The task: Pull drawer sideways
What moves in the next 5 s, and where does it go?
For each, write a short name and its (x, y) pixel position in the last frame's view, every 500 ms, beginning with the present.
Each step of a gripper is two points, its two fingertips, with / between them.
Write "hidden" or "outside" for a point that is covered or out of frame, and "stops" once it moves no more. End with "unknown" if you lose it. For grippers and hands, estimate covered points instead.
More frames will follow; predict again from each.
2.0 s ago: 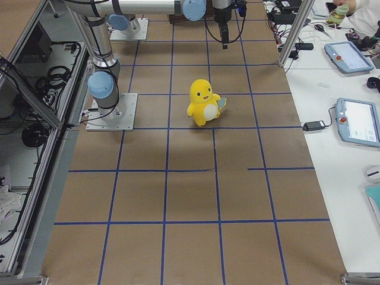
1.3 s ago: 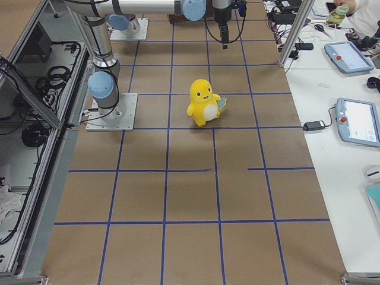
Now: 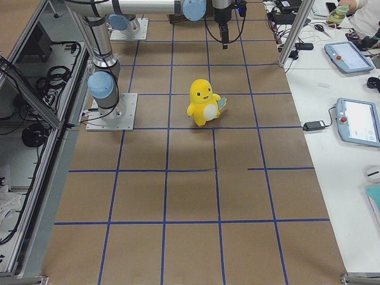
robot's left gripper: outside/(202, 2) outside/(199, 7) (191, 2)/(194, 14) (190, 1)/(191, 14) outside/(189, 9) outside/(190, 8) outside/(189, 6) outside/(188, 4) outside/(188, 2) outside outside

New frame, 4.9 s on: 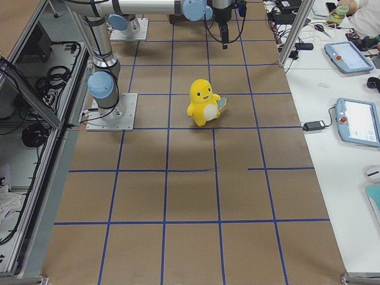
robot's left gripper: outside outside/(190, 0) outside/(191, 2) outside/(191, 3) (192, 1)/(191, 4) (192, 2)/(192, 5) (193, 2)/(192, 6) (192, 4)/(191, 8) (192, 5)/(191, 9) stops

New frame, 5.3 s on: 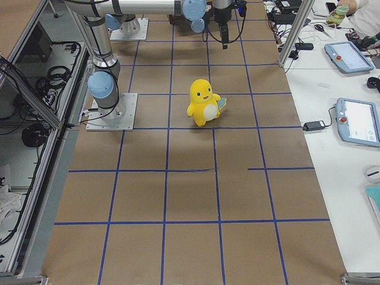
robot's left gripper: (194, 7)/(193, 11) outside/(193, 13) outside/(190, 4) outside outside outside stops

